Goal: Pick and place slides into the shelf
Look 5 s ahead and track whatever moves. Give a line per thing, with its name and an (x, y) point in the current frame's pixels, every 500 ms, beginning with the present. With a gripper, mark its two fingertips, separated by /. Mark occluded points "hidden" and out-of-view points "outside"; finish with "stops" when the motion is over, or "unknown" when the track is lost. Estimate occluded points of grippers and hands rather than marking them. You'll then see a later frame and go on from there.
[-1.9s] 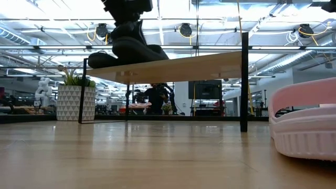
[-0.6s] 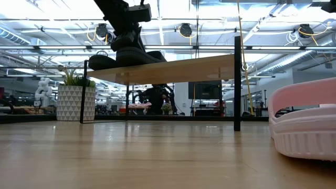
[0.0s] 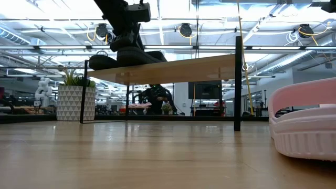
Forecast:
pink slide sandal: (307, 120) (307, 120) (307, 120) (307, 120) (307, 120) (307, 120) (307, 120) (307, 120) (306, 120) (295, 97) (276, 25)
robot's left gripper: (144, 50)/(143, 56) (155, 9)/(156, 14) outside outside (244, 9)/(255, 9) (271, 56)/(283, 65) (276, 63)/(289, 73) (274, 71)/(287, 79) (269, 88)/(282, 98) (285, 92)/(285, 93) outside

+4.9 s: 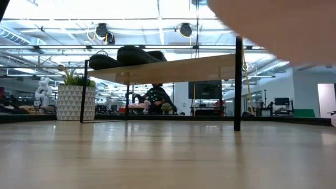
pink slide sandal: (284, 26) (245, 20) (207, 13) (196, 34) (191, 45) (189, 44) (189, 34) (190, 19) (173, 23) (180, 25) (184, 36)
robot's left gripper: (298, 7)/(298, 8) outside outside (197, 34)/(197, 34) (189, 44)/(189, 44) (190, 46)/(190, 46) (189, 38)/(189, 38) (187, 18)/(187, 18) (170, 20)/(170, 20) (175, 25)/(175, 25) (177, 34)/(177, 34)

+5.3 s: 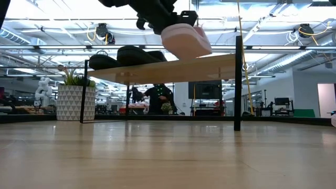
black slide sandal: (141, 57) (141, 57) (140, 57) (140, 57) (138, 57) (136, 58) stops
pink slide sandal: (186, 41) (184, 49) (177, 54) (175, 55) (174, 55) (172, 54) (171, 54) (170, 55) stops
robot's left gripper: (179, 36)/(179, 36) (180, 46)/(180, 46) (176, 54)/(176, 54) (175, 54)/(175, 54) (177, 54)/(177, 54) (172, 52)/(172, 52) (172, 54)/(172, 54) (170, 54)/(170, 54) (170, 54)/(170, 54) (167, 53)/(169, 55) (166, 53)/(169, 56)

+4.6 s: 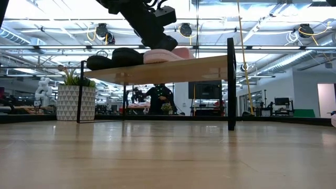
robot's left gripper: (166, 53)/(169, 55) (166, 52)/(170, 56) (166, 49)/(171, 54) (164, 28)/(170, 32) outside outside outside outside outside outside outside

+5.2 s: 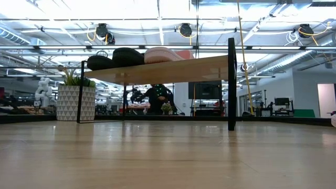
robot's right gripper: outside outside outside outside outside outside/(301, 4) (315, 20)/(305, 41) (294, 31)/(286, 50) (268, 20)/(261, 36) (253, 16)/(248, 31) (236, 10)/(232, 26)

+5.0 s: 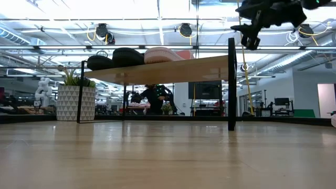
robot's right gripper: (236, 10)/(232, 26) (277, 20)/(274, 36) (322, 24)/(315, 42) outside outside outside outside outside outside outside outside

